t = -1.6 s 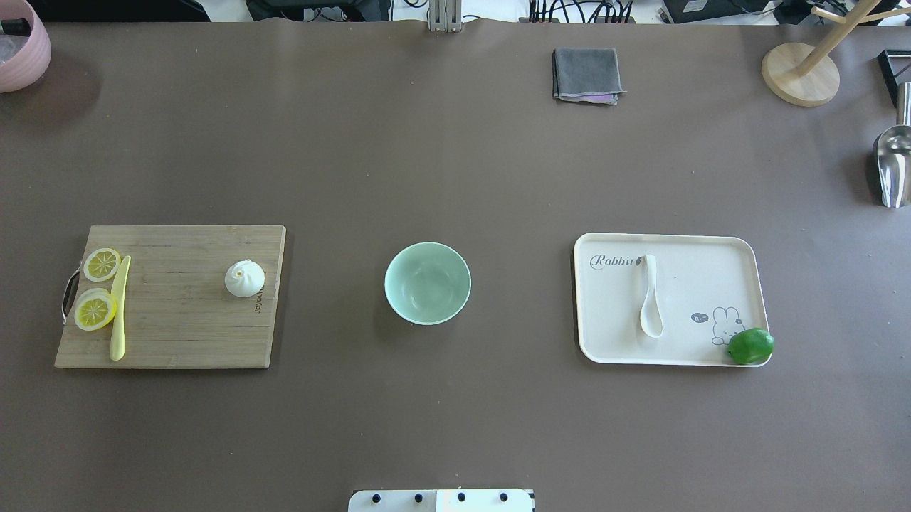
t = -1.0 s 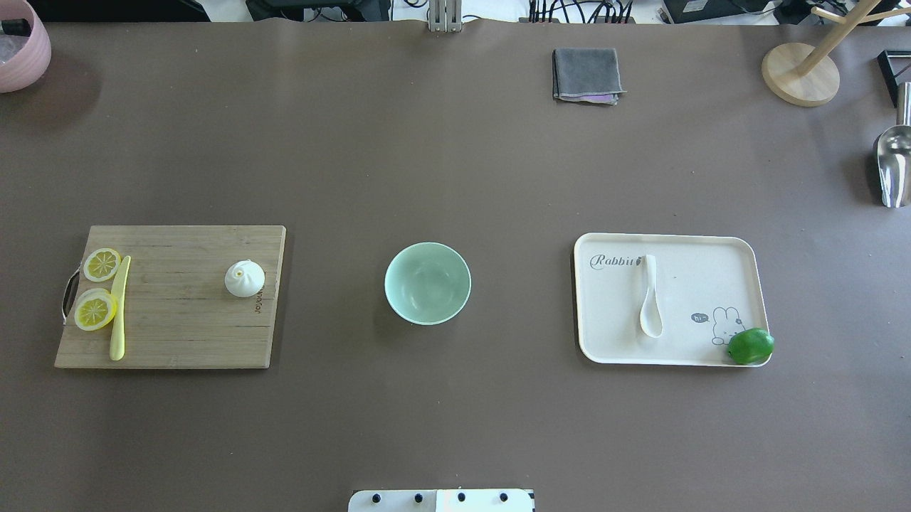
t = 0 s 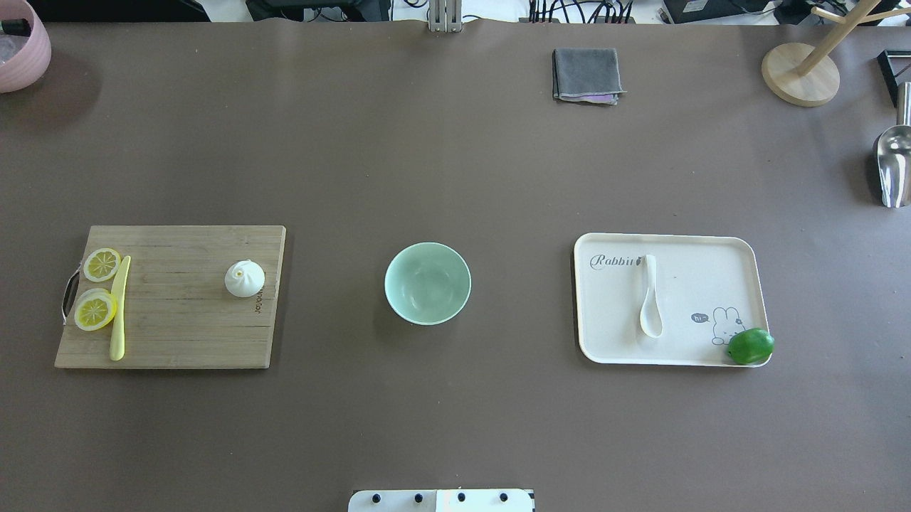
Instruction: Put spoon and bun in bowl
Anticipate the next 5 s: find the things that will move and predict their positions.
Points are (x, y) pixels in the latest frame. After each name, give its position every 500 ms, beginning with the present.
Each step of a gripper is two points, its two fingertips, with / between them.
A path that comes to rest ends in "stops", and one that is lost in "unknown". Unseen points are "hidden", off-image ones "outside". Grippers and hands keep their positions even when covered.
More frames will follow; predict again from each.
white ceramic spoon: (651, 297) (651, 297) (651, 297) (651, 297) (651, 297) (651, 297) (651, 297) (651, 297) (650, 297) (623, 290) (540, 274)
robot's left gripper: outside outside outside outside/(38, 142) (72, 160)/(116, 164) (80, 163)/(124, 166) stops
robot's right gripper: outside (897, 131)/outside (691, 162)/(742, 168) (636, 209)/(691, 214) (611, 251)/(661, 256) (623, 268)/(656, 271) (636, 273)/(664, 275) (637, 278)/(664, 279) (639, 278)/(657, 280) (627, 273)/(637, 274) (541, 252)/(551, 255)

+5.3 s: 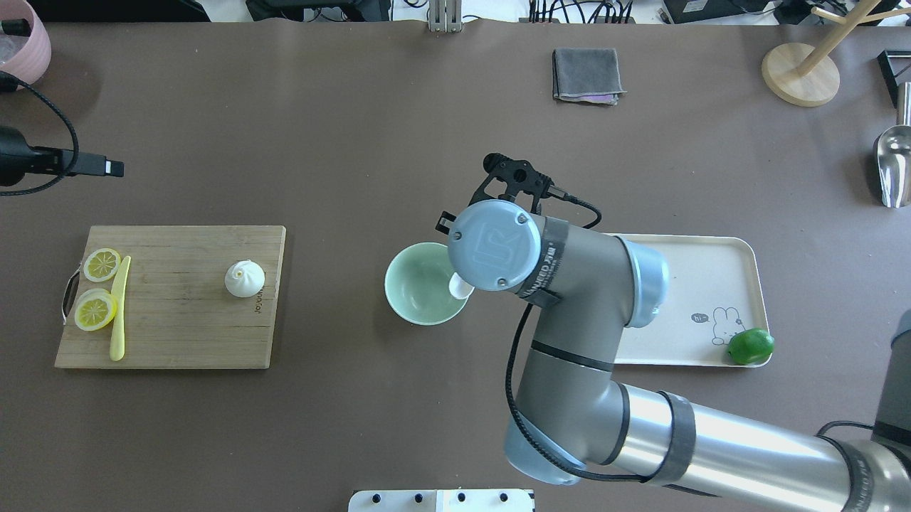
white ceramic spoon: (464, 260) (459, 249) (457, 245) (457, 245) (457, 245) (457, 245) (457, 245) (457, 245) (457, 245) hidden (460, 218)
robot's left gripper: (78, 166)/(122, 170) (78, 168)/(122, 172) (86, 172)/(130, 176) (133, 195)/(176, 197) (145, 201)/(188, 203) (146, 199)/(190, 201) (141, 189)/(186, 192) (142, 181)/(188, 186) stops
robot's right gripper: (477, 238)/(486, 242) (440, 234)/(450, 240) (450, 229)/(495, 246) (483, 206)/(541, 222) (491, 206)/(550, 221) (499, 209)/(554, 224) (489, 199)/(539, 216) (475, 206)/(510, 222) (450, 229)/(483, 247) (454, 242)/(466, 248) (461, 215)/(465, 217)

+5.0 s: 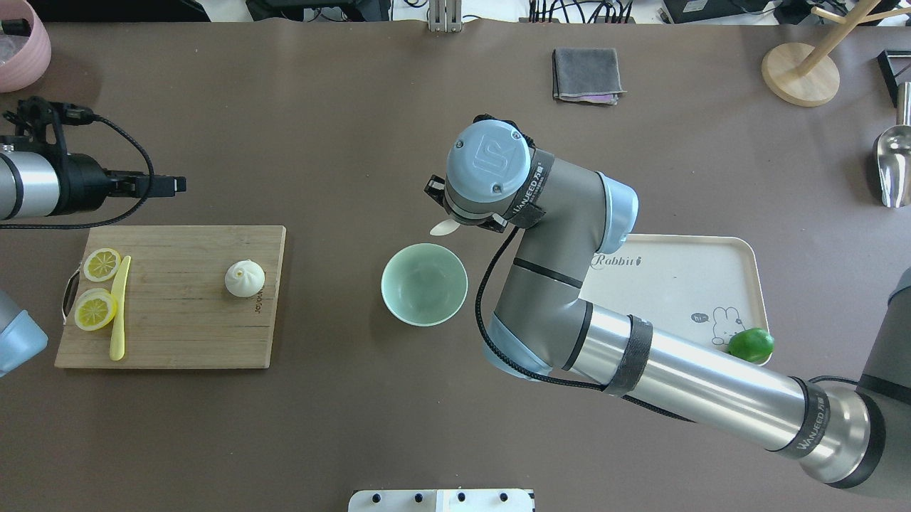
white ceramic spoon: (460, 218) hidden (431, 262) (438, 240) (438, 252) (438, 263) hidden (434, 274) stops
robot's left gripper: (138, 178)/(184, 184) (138, 184)/(185, 190) (136, 188)/(183, 193) (138, 192)/(184, 198) (139, 197)/(184, 202) (138, 198)/(184, 203) (138, 198)/(184, 203) (156, 203)/(201, 206) (207, 240)/(252, 246) (218, 250)/(262, 266) (233, 258)/(259, 270)
robot's right gripper: (460, 214)/(464, 216) (436, 247)/(440, 249) (433, 265)/(437, 266) (442, 243)/(446, 244) (430, 257)/(434, 258) (426, 252)/(435, 255) (414, 240)/(449, 250) (422, 194)/(479, 208) (518, 143)/(580, 143) (567, 132)/(628, 127) (572, 133)/(633, 127)

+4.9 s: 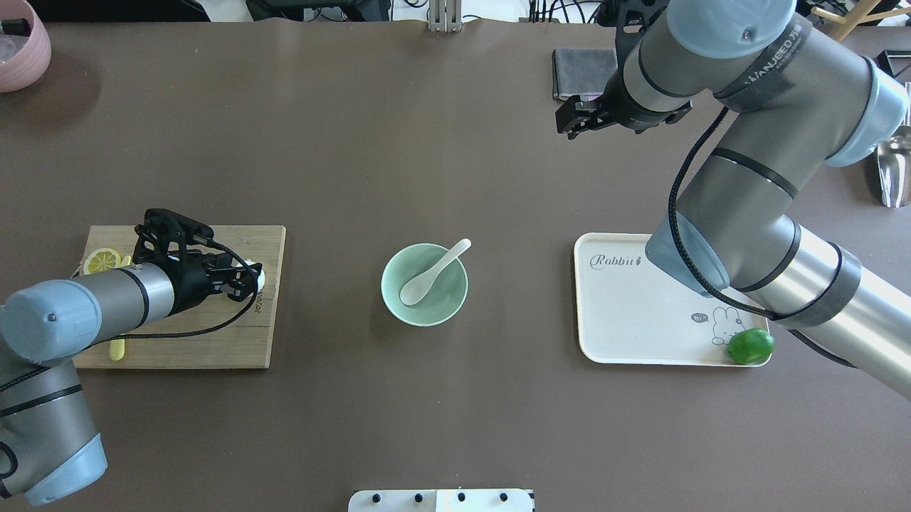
white steamed bun: (245, 279) (288, 266) (330, 253) (389, 250) (402, 277) (407, 287) stops
robot's left gripper: (230, 255)/(258, 267) (252, 263)/(262, 268) (340, 238)/(348, 240) (412, 232)/(418, 232) (392, 253)/(437, 262) (334, 209)/(384, 217) (128, 135)/(181, 160) outside outside outside outside
robot's right gripper: (571, 133)/(633, 127) (573, 132)/(634, 127) (588, 141)/(650, 136) (595, 146)/(656, 141) (595, 148)/(657, 143) (636, 153)/(697, 145) (785, 149)/(844, 135) outside outside outside outside

